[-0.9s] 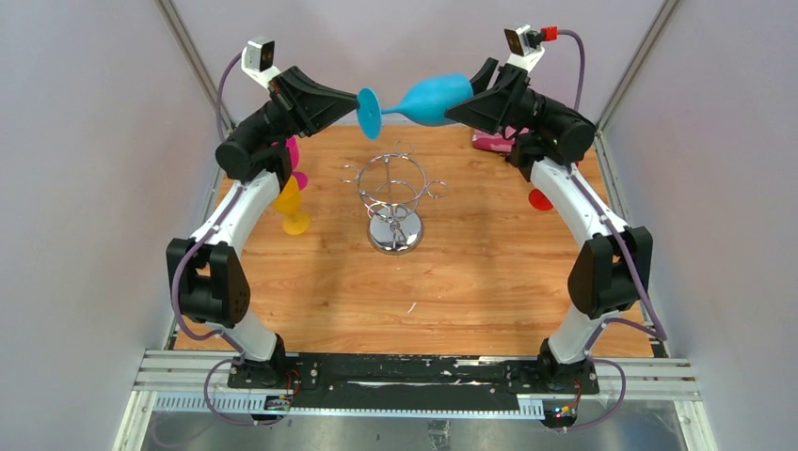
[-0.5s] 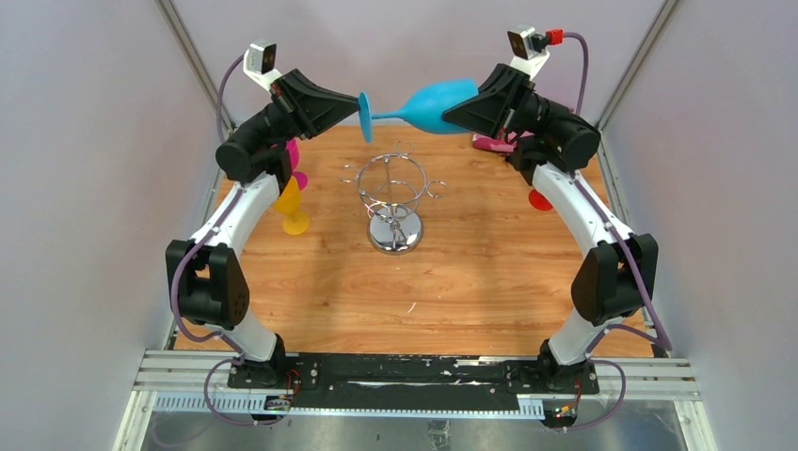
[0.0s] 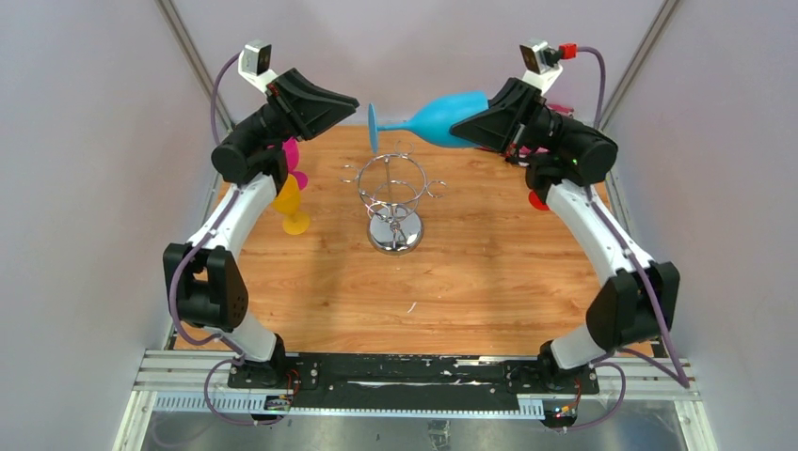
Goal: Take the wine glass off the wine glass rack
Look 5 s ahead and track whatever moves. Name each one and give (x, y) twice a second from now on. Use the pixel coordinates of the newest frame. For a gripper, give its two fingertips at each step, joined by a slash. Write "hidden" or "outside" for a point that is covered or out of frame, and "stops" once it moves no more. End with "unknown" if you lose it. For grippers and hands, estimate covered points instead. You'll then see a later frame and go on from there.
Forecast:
blue plastic wine glass: (431, 122) (516, 111) (536, 189) (545, 216) (532, 233) (499, 194) (483, 171) (481, 182) stops
robot's left gripper: (356, 101)/(353, 104) (338, 68)/(339, 68) (300, 165)/(301, 165) (300, 169)/(301, 169) (287, 169)/(288, 169) (289, 170)/(290, 170) (283, 161)/(284, 161) (299, 162)/(299, 162) stops
robot's right gripper: (451, 126)/(451, 126) (511, 123)/(511, 123) (525, 187)/(525, 187) (532, 215)/(532, 215) (518, 230)/(518, 230) (483, 187)/(483, 187) (469, 166)/(469, 166) (467, 179)/(467, 179) (466, 181)/(466, 181) (455, 187)/(477, 181) (451, 170)/(480, 160)

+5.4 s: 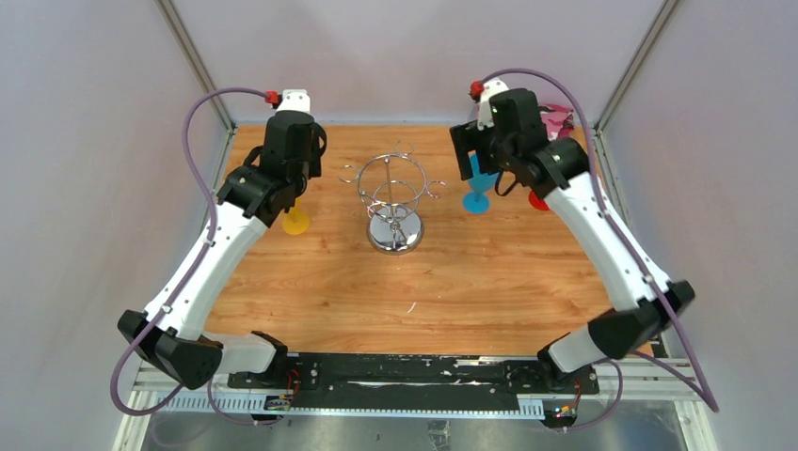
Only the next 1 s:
robot's left gripper: (290, 155)/(310, 154) (297, 167)/(317, 167) (276, 166)/(298, 167)
robot's right gripper: (462, 161)/(499, 149) (509, 161)/(557, 158) (521, 163)/(570, 164)

